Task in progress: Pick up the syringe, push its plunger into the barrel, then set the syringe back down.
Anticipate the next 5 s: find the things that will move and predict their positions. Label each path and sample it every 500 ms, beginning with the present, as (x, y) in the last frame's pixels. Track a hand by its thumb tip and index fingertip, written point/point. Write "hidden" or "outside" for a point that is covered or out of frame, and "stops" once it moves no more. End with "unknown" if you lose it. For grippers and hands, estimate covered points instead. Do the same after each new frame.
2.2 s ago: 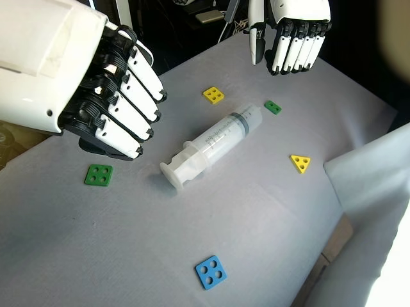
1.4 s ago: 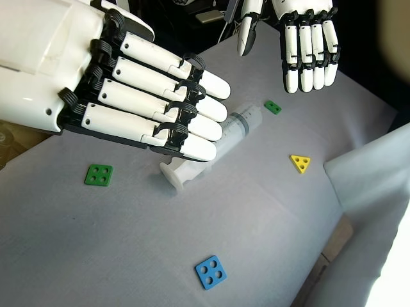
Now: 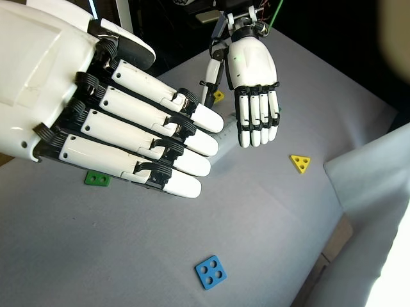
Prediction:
large clear plastic syringe: (215, 143) (215, 143) (215, 143) (215, 143) (213, 141) (211, 138) (212, 134) (215, 130) (220, 125) (224, 124) (229, 124)
left robot hand: (154, 59)/(222, 126) (154, 58)/(223, 125) (154, 57)/(223, 124) (158, 56)/(222, 142) (159, 59)/(215, 162) (150, 95)/(186, 196) (138, 135)/(160, 216) (127, 164)/(143, 221) (151, 153)/(161, 205) (175, 143)/(180, 197) (199, 132)/(200, 188)
right robot hand: (205, 110)/(245, 146) (204, 117)/(234, 156) (203, 123)/(226, 166) (203, 129)/(226, 171) (202, 130)/(224, 169) (202, 129)/(219, 162) (203, 125)/(219, 156) (204, 120)/(222, 153) (207, 113)/(227, 152) (211, 112)/(232, 151) (214, 111)/(236, 151)

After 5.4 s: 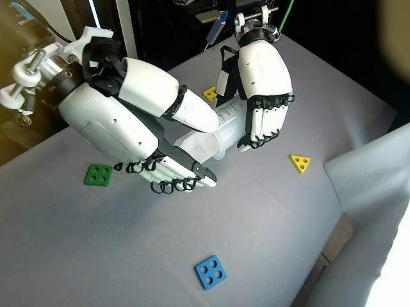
large clear plastic syringe: (232, 123) (245, 119) (254, 113) (232, 117) (225, 119) (212, 120) (207, 121) (206, 128) (205, 141) (206, 150) (206, 150)
left robot hand: (218, 124)/(216, 182) (253, 104)/(247, 163) (270, 95)/(262, 155) (233, 103)/(236, 174) (189, 110)/(213, 189) (170, 90)/(224, 161) (160, 61)/(220, 112) (157, 57)/(218, 103) (157, 57)/(218, 103) (157, 58)/(218, 104) (156, 62)/(212, 108)
right robot hand: (217, 110)/(240, 150) (227, 109)/(248, 148) (231, 107)/(252, 146) (209, 110)/(225, 149) (206, 109)/(218, 149) (196, 112)/(204, 150) (194, 113)/(201, 151) (193, 113)/(200, 155) (189, 111)/(204, 162) (188, 106)/(215, 163) (206, 90)/(234, 143)

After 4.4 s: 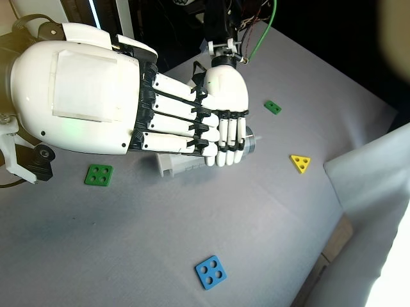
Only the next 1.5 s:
left robot hand: (157, 57)/(218, 104) (156, 62)/(216, 106) (155, 65)/(196, 110) (152, 72)/(181, 104)
right robot hand: (184, 109)/(210, 165) (204, 95)/(234, 151) (218, 75)/(237, 111) (235, 69)/(249, 87)

